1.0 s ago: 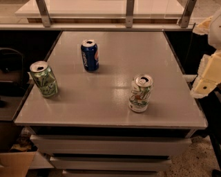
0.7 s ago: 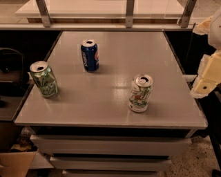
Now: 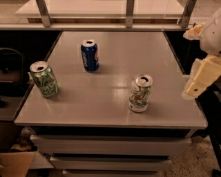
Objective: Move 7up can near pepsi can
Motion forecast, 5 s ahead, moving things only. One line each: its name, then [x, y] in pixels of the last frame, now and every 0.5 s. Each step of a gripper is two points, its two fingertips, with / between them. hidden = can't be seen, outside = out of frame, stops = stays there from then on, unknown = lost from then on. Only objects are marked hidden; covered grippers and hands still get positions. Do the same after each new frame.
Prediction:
white 7up can: [141, 93] [141, 93] [141, 93] [141, 93] [138, 94] [135, 93] [133, 88] [123, 62] [120, 53] [114, 53] [109, 54]
robot gripper: [185, 97]/[184, 35] [170, 107]/[167, 49] [156, 115]/[154, 60] [143, 119]/[142, 67] [133, 113]/[133, 74] [126, 104]/[128, 77] [125, 96]/[127, 73] [115, 67]/[119, 45] [112, 56]/[117, 35] [106, 56]/[112, 36] [102, 56]/[108, 38]

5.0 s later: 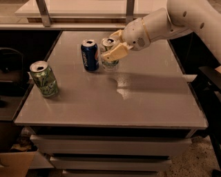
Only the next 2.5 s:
white 7up can: [109, 54] [107, 57] [106, 59] stops
robot gripper: [102, 56]/[108, 38] [100, 59]/[105, 41] [99, 60]/[104, 43] [100, 64]/[104, 43] [105, 69]/[104, 40] [108, 67]/[107, 36]

